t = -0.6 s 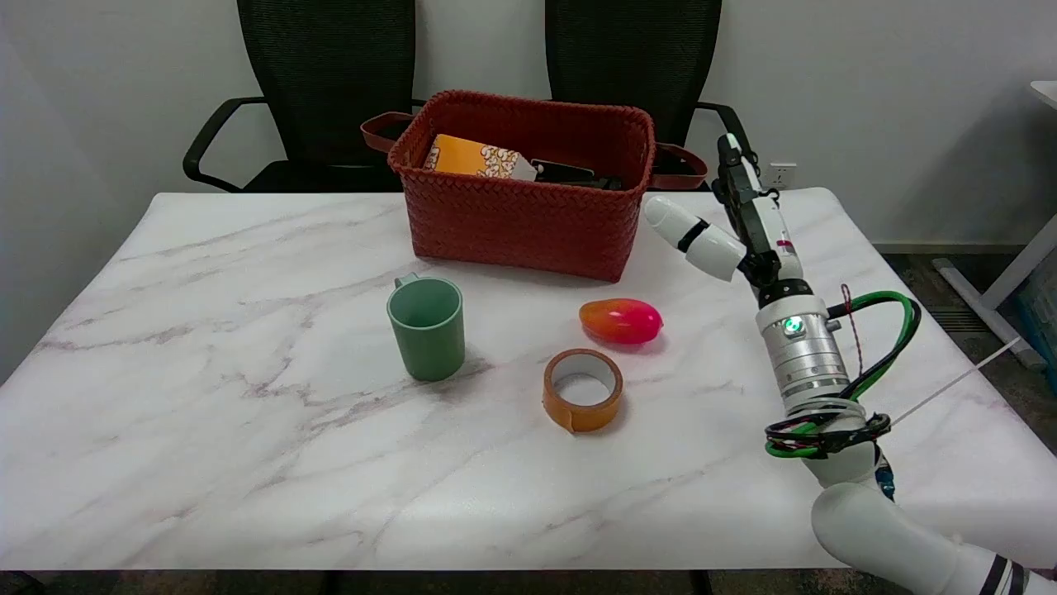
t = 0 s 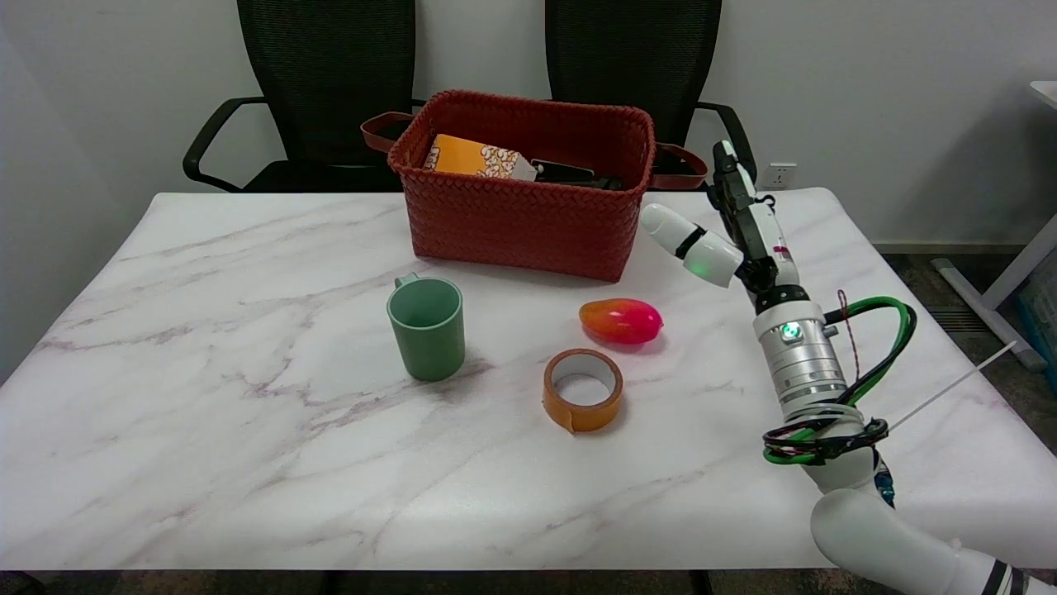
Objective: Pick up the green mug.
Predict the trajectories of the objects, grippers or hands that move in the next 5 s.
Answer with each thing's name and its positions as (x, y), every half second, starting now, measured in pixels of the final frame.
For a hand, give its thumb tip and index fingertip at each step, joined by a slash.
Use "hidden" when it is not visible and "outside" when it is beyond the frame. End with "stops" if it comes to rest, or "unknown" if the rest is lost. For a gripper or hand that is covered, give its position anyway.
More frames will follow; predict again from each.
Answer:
robot hand: (646, 213)/(723, 144) (593, 232)/(660, 163) (541, 252)/(597, 182) (492, 271)/(545, 199) (454, 294)/(509, 213) (429, 323)/(484, 226) (411, 342)/(464, 238) (401, 355)/(451, 253) (398, 354)/(453, 259) (395, 346)/(453, 258) (387, 343)/(446, 258)

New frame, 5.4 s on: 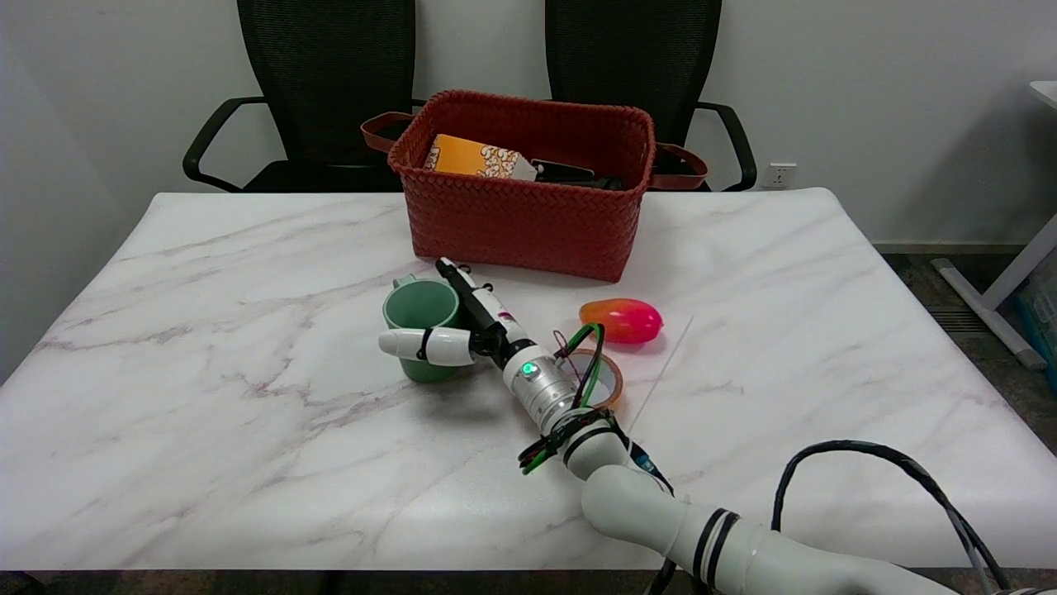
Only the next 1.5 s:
green mug: (423, 329) (423, 328) (427, 306) (434, 268)
robot hand: (381, 340)/(439, 259) (381, 334)/(424, 275) (384, 311)/(417, 255) (390, 274)/(420, 214)

